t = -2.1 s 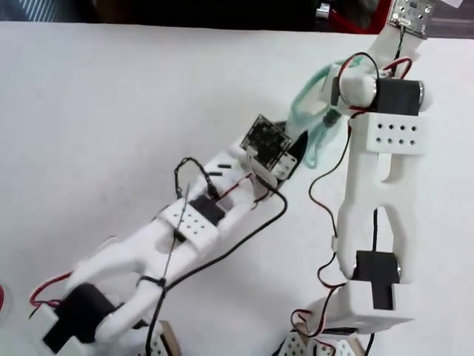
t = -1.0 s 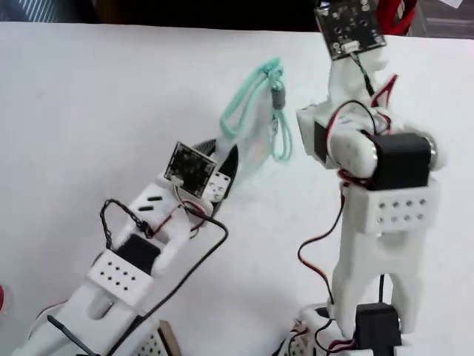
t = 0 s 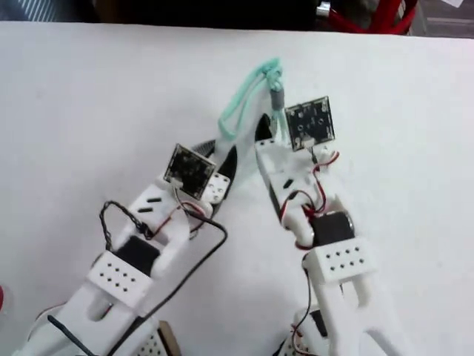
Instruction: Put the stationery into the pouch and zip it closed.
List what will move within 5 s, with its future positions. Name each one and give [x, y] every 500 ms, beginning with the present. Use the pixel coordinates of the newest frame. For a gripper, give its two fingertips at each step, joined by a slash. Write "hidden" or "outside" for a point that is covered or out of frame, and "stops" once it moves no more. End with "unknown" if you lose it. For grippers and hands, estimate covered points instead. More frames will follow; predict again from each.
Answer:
translucent mint-trimmed zipper pouch: [249, 123] [249, 123] [248, 123] [246, 123] [245, 124] [249, 126] [247, 132] [242, 132] [237, 127] [233, 121] [222, 147]
left gripper: [216, 139]/[236, 145] [216, 139]/[236, 145] [216, 139]/[235, 145] [215, 139]/[234, 145] [215, 140]/[234, 145] [217, 143]/[236, 148] [217, 144]/[236, 149] [216, 145]/[236, 150] [207, 146]/[229, 149] [196, 147]/[220, 148] [183, 170]/[203, 182]
right gripper: [264, 113]/[298, 108] [277, 91]/[310, 85] [272, 92]/[316, 84] [270, 85]/[322, 73] [270, 84]/[292, 70] [281, 90]/[291, 85] [268, 106]/[275, 102] [250, 123]/[258, 119] [244, 141]/[265, 130] [242, 160]/[279, 139] [251, 178]/[293, 146]

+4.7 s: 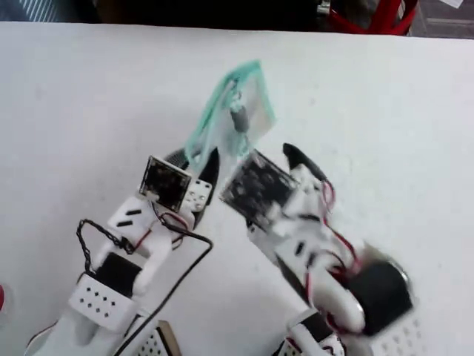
translucent mint-trimmed zipper pouch: [231, 119] [216, 166] [200, 213] [187, 238] [174, 248] [169, 251] [169, 249] [177, 236] [197, 205] [216, 171] [221, 149]
left gripper: [191, 148]/[217, 148] [178, 185]/[193, 205] [166, 222]/[169, 262] [156, 243]/[155, 290] [152, 248]/[153, 291] [151, 248]/[153, 288] [149, 247]/[153, 286] [154, 229]/[166, 262] [172, 183]/[200, 206] [164, 155]/[206, 166] [155, 159]/[200, 170]
right gripper: [241, 167]/[284, 143] [258, 186]/[299, 148] [275, 205]/[314, 154] [258, 226]/[282, 173] [248, 232]/[254, 201] [246, 227]/[246, 206] [236, 220]/[235, 198] [237, 206]/[238, 185] [255, 181]/[261, 166] [262, 167]/[272, 157] [254, 167]/[264, 159]

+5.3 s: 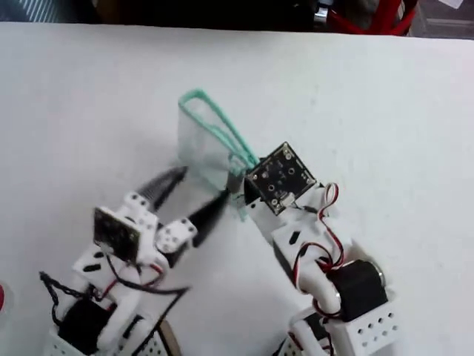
translucent mint-trimmed zipper pouch: [215, 151] [216, 151] [217, 152] [218, 154] [220, 157] [215, 159] [200, 156] [163, 166] [161, 165] [132, 140] [130, 127]
left gripper: [187, 167]/[230, 189] [215, 167]/[245, 193] [220, 158]/[242, 180] [213, 145]/[230, 158] [194, 113]/[205, 123] [156, 91]/[165, 99] [115, 79]/[125, 86] [119, 82]/[131, 90] [110, 73]/[126, 78] [111, 67]/[125, 70] [152, 69]/[163, 72]
right gripper: [250, 167]/[259, 159] [249, 167]/[258, 160] [248, 169]/[257, 161] [247, 170]/[256, 163] [245, 171]/[255, 164] [241, 172]/[251, 165] [242, 175]/[250, 170] [242, 179]/[250, 177] [265, 169]/[271, 168] [267, 169]/[274, 167] [283, 163]/[290, 162]

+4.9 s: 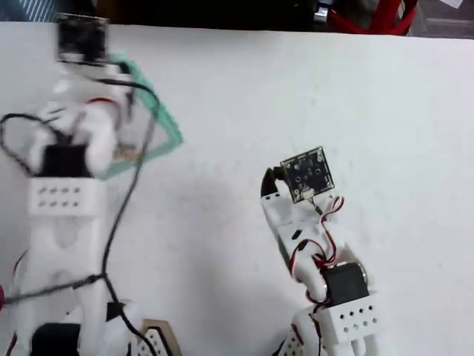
translucent mint-trimmed zipper pouch: [111, 122] [181, 146] [208, 151] [216, 157] stops
left gripper: [113, 63]/[124, 65] [244, 100]/[253, 105] [272, 116]/[283, 120] [249, 94]/[259, 98] [100, 90]/[110, 92] [28, 128]/[32, 130] [0, 200]/[0, 202] [0, 252]/[0, 255] [0, 257]/[7, 259] [53, 195]/[59, 195] [98, 152]/[104, 152]
right gripper: [269, 168]/[276, 167] [304, 156]/[310, 156] [304, 156]/[311, 156] [309, 158]/[316, 158] [290, 163]/[296, 162] [334, 160]/[344, 158] [391, 197]/[402, 194] outside outside outside [297, 161]/[303, 161]

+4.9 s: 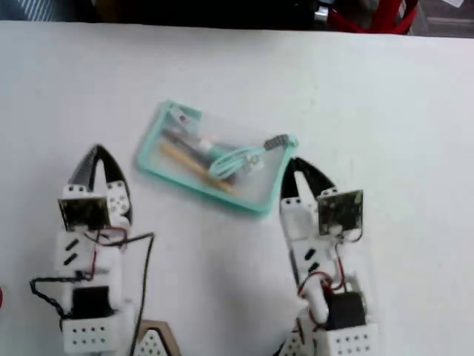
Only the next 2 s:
left gripper: [96, 145]/[101, 145] [110, 180]/[117, 181] [118, 236]/[127, 237] [121, 243]/[129, 246] [123, 245]/[131, 248]
right gripper: [292, 158]/[298, 157] [320, 175]/[326, 176] [307, 229]/[315, 228] [306, 243]/[314, 243] [306, 243]/[314, 243]

